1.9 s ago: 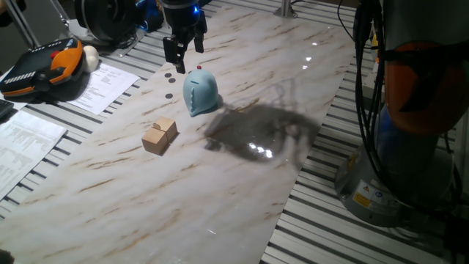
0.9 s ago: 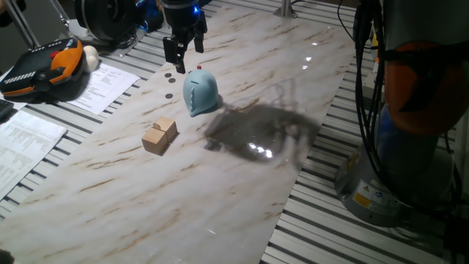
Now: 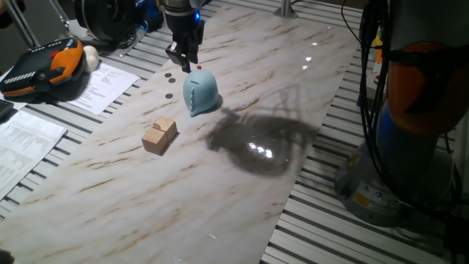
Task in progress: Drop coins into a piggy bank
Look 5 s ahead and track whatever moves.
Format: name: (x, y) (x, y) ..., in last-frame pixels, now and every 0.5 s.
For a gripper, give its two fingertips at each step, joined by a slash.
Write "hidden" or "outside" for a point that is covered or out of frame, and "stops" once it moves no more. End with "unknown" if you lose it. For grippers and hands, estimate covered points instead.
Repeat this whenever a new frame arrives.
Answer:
gripper: (186, 70)/(193, 61) (184, 75)/(185, 74) (180, 86)/(180, 86) (176, 95)/(176, 95) (173, 108)/(173, 108) (172, 115)/(172, 115) (171, 116)/(171, 116) (172, 113)/(172, 113) stops

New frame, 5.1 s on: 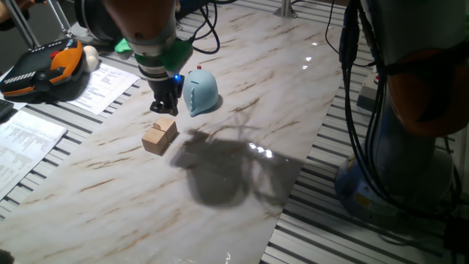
gripper: (172, 112)/(172, 112) (166, 113)/(166, 113) (158, 117)/(158, 117) (156, 120)/(158, 117) (153, 123)/(159, 116) (152, 123)/(159, 117) (152, 125)/(158, 118) stops

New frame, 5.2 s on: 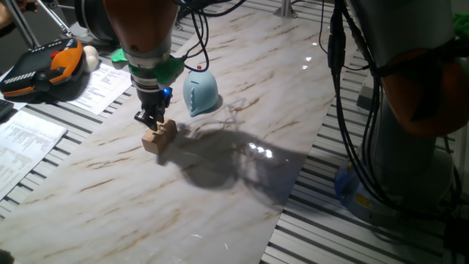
gold coin: (157, 127) (157, 127) (157, 127) (157, 128) (157, 127) (156, 118) (161, 100) (170, 92) (176, 88) (182, 85) (187, 83)
gripper: (152, 127)/(158, 120) (152, 128)/(158, 121) (152, 128)/(158, 121) (153, 126)/(157, 122) (155, 123)/(155, 123) (154, 113)/(154, 112) (159, 97)/(159, 97) (168, 88)/(169, 88) (175, 85)/(175, 85) (180, 82)/(180, 82) (186, 80)/(186, 80)

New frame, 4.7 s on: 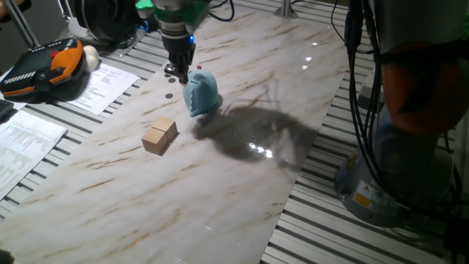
gold coin: (184, 84) (190, 83) (194, 83) (195, 83) (193, 83) (191, 83) (190, 84) (190, 84) (190, 84) (192, 81) (191, 80)
gripper: (182, 81)/(183, 81) (188, 80)/(189, 79) (193, 79)/(193, 79) (193, 80)/(193, 80) (191, 80)/(191, 80) (189, 80)/(189, 80) (188, 81)/(189, 80) (188, 81)/(189, 80) (188, 81)/(189, 81) (190, 78)/(190, 78) (190, 77)/(190, 77)

